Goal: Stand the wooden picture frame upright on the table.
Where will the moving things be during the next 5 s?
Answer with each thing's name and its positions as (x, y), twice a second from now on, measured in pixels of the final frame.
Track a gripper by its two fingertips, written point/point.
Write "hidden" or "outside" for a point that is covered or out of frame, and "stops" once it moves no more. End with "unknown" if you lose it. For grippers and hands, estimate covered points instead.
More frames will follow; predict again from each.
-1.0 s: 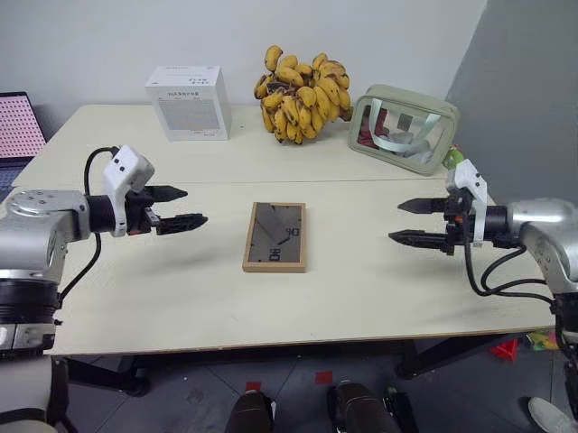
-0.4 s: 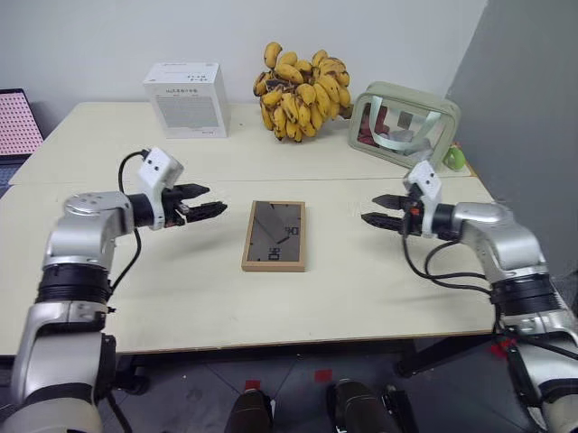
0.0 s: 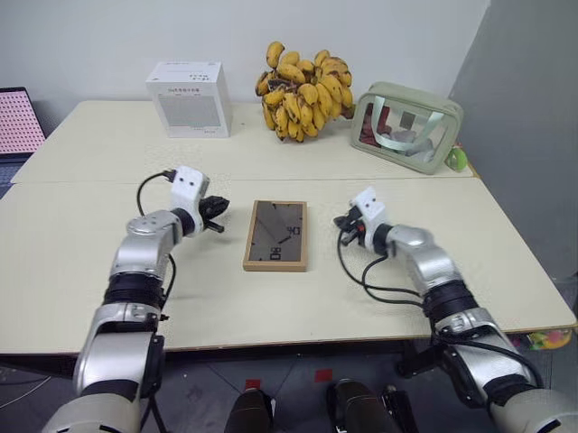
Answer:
wooden picture frame: (276, 236) (284, 250) (298, 273) (290, 277) (276, 283) (268, 285) (262, 265) (275, 242) (283, 238) (284, 235) (280, 244)
left gripper: (229, 202)/(224, 200) (255, 246)/(253, 244) (241, 293)/(239, 290) (252, 274)/(248, 276) (290, 283)/(282, 289) (281, 286)/(275, 290) (275, 273)/(270, 280) (284, 253)/(278, 259) (293, 248)/(284, 250) (287, 249)/(281, 240) (292, 263)/(284, 257)
right gripper: (333, 220)/(337, 218) (314, 244)/(317, 243) (363, 261)/(366, 259) (341, 263)/(343, 261) (306, 270)/(308, 267) (314, 265)/(317, 263) (337, 238)/(339, 236) (319, 222)/(327, 215) (309, 228)/(313, 229) (319, 225)/(323, 226) (322, 226)/(325, 227)

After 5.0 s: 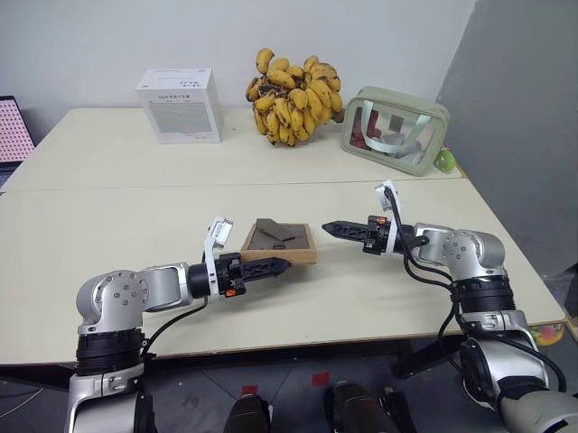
wooden picture frame: (280, 244) (281, 245) (280, 240) (281, 228) (289, 198) (293, 205) (299, 218) (312, 223) (315, 218) (322, 192) (297, 201)
left gripper: (292, 263)/(284, 257) (292, 252)/(285, 260) (288, 245)/(281, 262) (286, 248)/(280, 256) (291, 233)/(284, 240) (293, 240)/(286, 246) (296, 246)/(288, 254) (310, 246)/(302, 256) (313, 242)/(304, 252) (253, 211)/(246, 221) (254, 227)/(227, 214)
right gripper: (322, 226)/(325, 227) (324, 230)/(327, 230) (327, 231)/(330, 231) (329, 222)/(333, 223) (315, 190)/(320, 192) (309, 195)/(313, 197) (406, 186)/(391, 224) (347, 176)/(341, 210) (342, 193)/(340, 207) (350, 186)/(344, 204) (310, 221)/(313, 221)

